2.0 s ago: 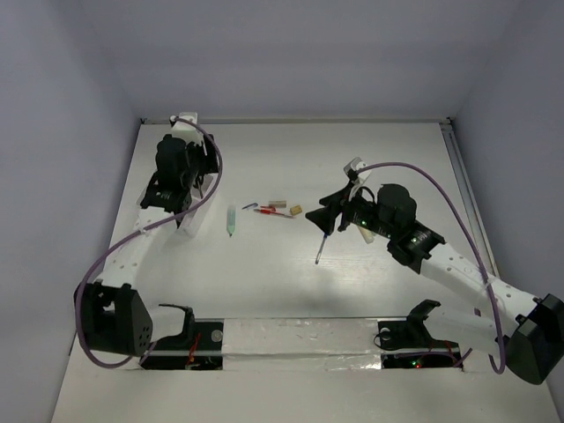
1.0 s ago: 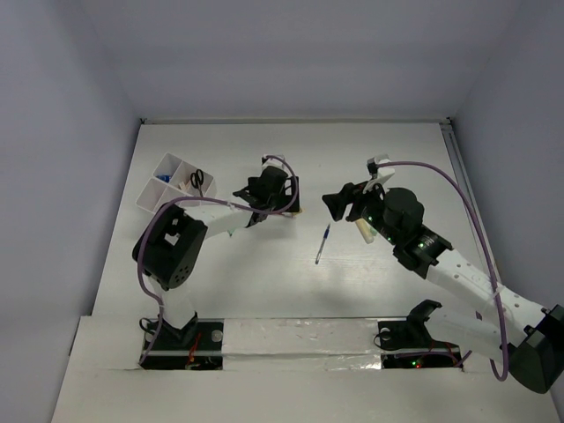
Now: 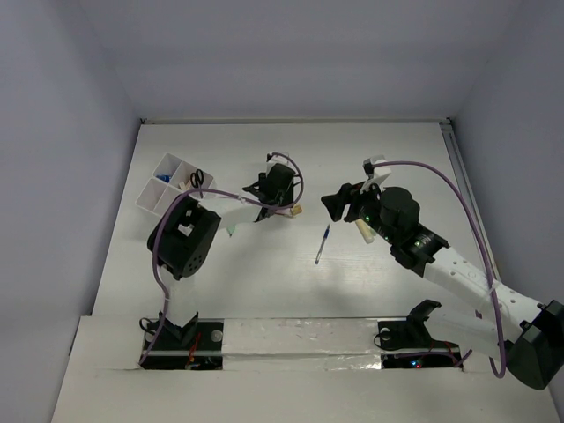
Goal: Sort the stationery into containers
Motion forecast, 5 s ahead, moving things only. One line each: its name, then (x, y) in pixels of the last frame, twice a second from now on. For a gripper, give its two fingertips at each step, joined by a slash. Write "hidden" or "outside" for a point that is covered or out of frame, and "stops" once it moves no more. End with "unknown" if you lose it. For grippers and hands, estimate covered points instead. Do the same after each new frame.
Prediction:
tan square eraser: (296, 210) (296, 210) (296, 210) (296, 210) (296, 210) (296, 210) (296, 210) (296, 210) hidden hidden (275, 191)
robot's left gripper: (274, 196)/(286, 197) (185, 146)/(199, 140) (139, 201)/(152, 192) (145, 199)/(158, 190) (142, 197)/(159, 184) (146, 185)/(167, 171) (208, 194)/(233, 195) (213, 200)/(238, 204) (218, 205)/(244, 211) (219, 206)/(244, 210) (241, 212)/(254, 212)
robot's right gripper: (323, 196)/(340, 190) (322, 197)/(340, 191) (319, 200)/(336, 194) (317, 202)/(334, 196) (317, 203)/(333, 197) (310, 209)/(326, 203) (296, 215)/(312, 209) (286, 204)/(302, 199) (292, 208)/(304, 205) (293, 204)/(301, 202) (270, 190)/(276, 188)

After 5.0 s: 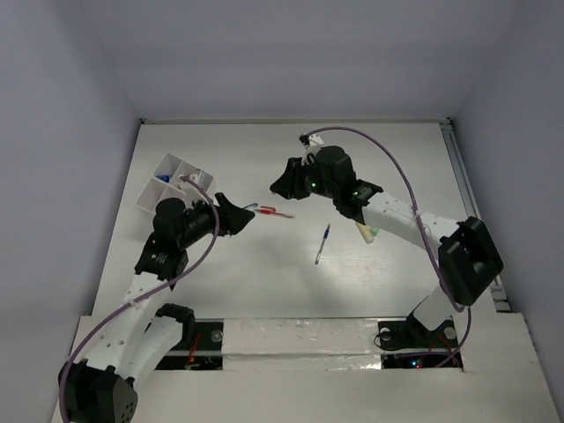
tan square eraser: (275, 190) (273, 201) (271, 203) (273, 202) (272, 199) (271, 197) (256, 197) (231, 194) hidden hidden hidden
robot's left gripper: (240, 211)/(253, 212) (261, 216)/(268, 214) (270, 209)/(276, 209) (276, 205)/(282, 205) (270, 200)/(278, 200) (271, 197)/(274, 197) (268, 196)/(271, 196) (231, 195)/(233, 194) (174, 168)/(177, 166) (165, 188)/(167, 187) (155, 192)/(158, 191)
robot's right gripper: (271, 187)/(277, 186) (269, 208)/(273, 206) (267, 201)/(272, 200) (268, 199)/(273, 199) (267, 196)/(271, 197) (267, 195)/(271, 196) (269, 198)/(277, 200) (297, 192)/(307, 192) (309, 222)/(325, 220) stops

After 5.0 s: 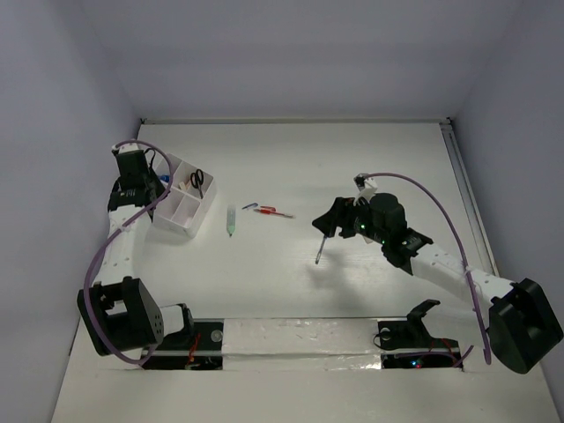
green highlighter: (231, 220) (231, 220) (231, 220) (231, 220) (231, 220) (231, 220) (231, 220) (235, 220) (239, 220) (255, 225) (272, 230)
robot's left gripper: (155, 192)/(158, 191) (148, 196)/(152, 194) (145, 197)/(157, 191) (193, 177)/(217, 174) (199, 196)/(229, 202) (177, 200)/(211, 200) (176, 204)/(211, 203) (173, 204)/(208, 202) (183, 203)/(216, 201) (240, 206)/(262, 207) (266, 215)/(273, 215)
robot's right gripper: (312, 222)/(328, 219) (312, 224)/(328, 221) (312, 224)/(328, 221) (316, 225)/(326, 223) (287, 221)/(303, 216) (229, 225)/(248, 215) (224, 228)/(242, 219) (232, 224)/(236, 221) (242, 228)/(247, 224) (273, 235)/(277, 230) (274, 236)/(278, 230)

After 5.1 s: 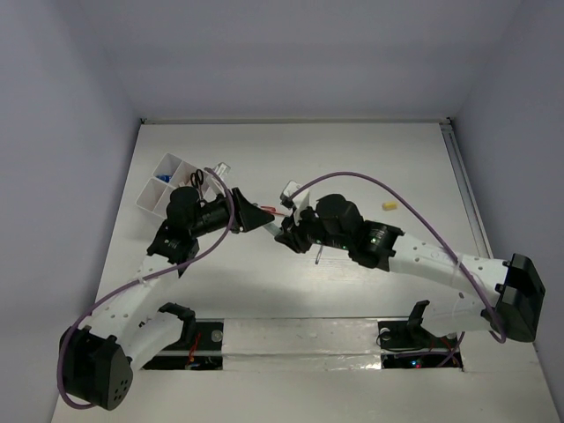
green highlighter: (275, 231) (271, 229) (263, 222) (256, 217) (252, 217) (250, 218) (255, 229) (261, 239) (266, 249) (269, 250) (264, 229)
robot's left gripper: (268, 215)/(273, 216) (270, 218)/(272, 218) (259, 200)/(261, 201) (241, 205)/(242, 206) (238, 206)/(239, 208) (239, 206)/(243, 211) (256, 225)/(264, 234) (266, 258)/(270, 266) (269, 266)/(271, 268) (270, 268)/(271, 269) (265, 243)/(267, 244)
robot's right gripper: (274, 237)/(278, 231) (275, 236)/(279, 230) (275, 238)/(292, 216) (259, 237)/(260, 224) (254, 219)/(253, 213) (251, 215)/(251, 214) (288, 235)/(288, 233) (286, 257)/(286, 255) (271, 253)/(272, 252) (271, 255)/(271, 254) (299, 213)/(309, 205)

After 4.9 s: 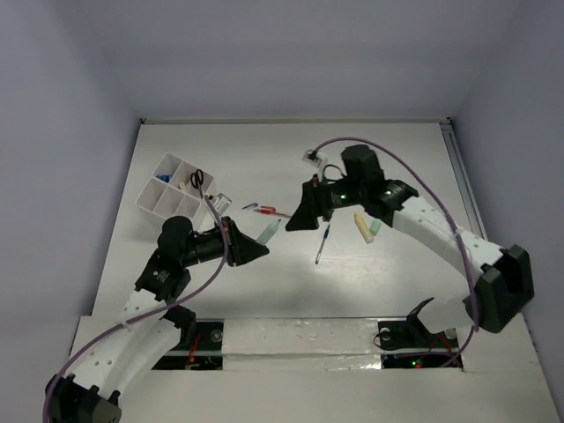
green highlighter: (267, 234) (252, 210) (250, 214) (249, 214) (239, 211) (229, 207) stops
robot's left gripper: (267, 247)/(268, 249) (254, 223)/(256, 224) (252, 227)/(254, 228) (251, 227)/(253, 229) (246, 225)/(249, 226) (230, 217)/(233, 218) stops
robot's right gripper: (286, 228)/(293, 219) (355, 205)/(365, 207) (369, 224)/(382, 228) (375, 226)/(381, 228) (328, 214)/(334, 214) (288, 250)/(293, 247) (292, 255)/(304, 243) (275, 260)/(289, 249) (276, 269)/(292, 260) (281, 261)/(298, 253) (284, 254)/(301, 247)

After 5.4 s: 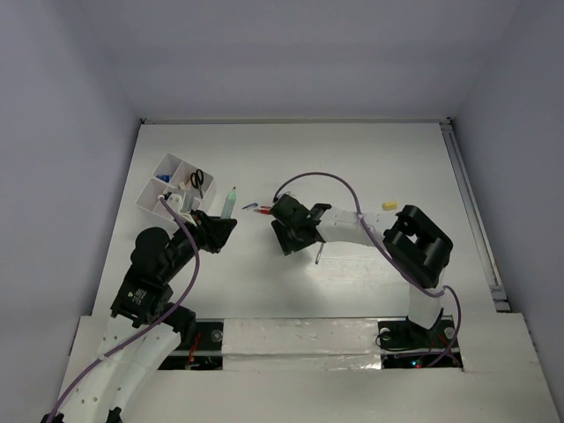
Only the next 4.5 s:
green highlighter: (228, 205) (228, 205) (225, 204) (223, 203) (222, 202) (219, 201) (217, 201) (216, 201) (217, 197) (223, 197)
green highlighter cap: hidden hidden (266, 174) (247, 171) (229, 170) (224, 175) (219, 181) (218, 182) (218, 180) (225, 181)
robot's left gripper: (232, 218)/(235, 219) (232, 218)/(235, 219) (229, 216)/(232, 217) (227, 215)/(230, 215) (225, 214)/(228, 214) (223, 213)/(226, 213) (221, 213)/(224, 213) (219, 213)/(222, 213) (221, 208)/(224, 208) (226, 208)/(230, 209)
robot's right gripper: (288, 248)/(301, 243) (292, 244)/(298, 241) (271, 189)/(278, 188) (236, 158)/(241, 159) (226, 166)/(231, 166) (221, 171)/(226, 170) (214, 177)/(219, 177) (212, 179)/(217, 179) (213, 177)/(218, 177) (221, 180)/(226, 180)

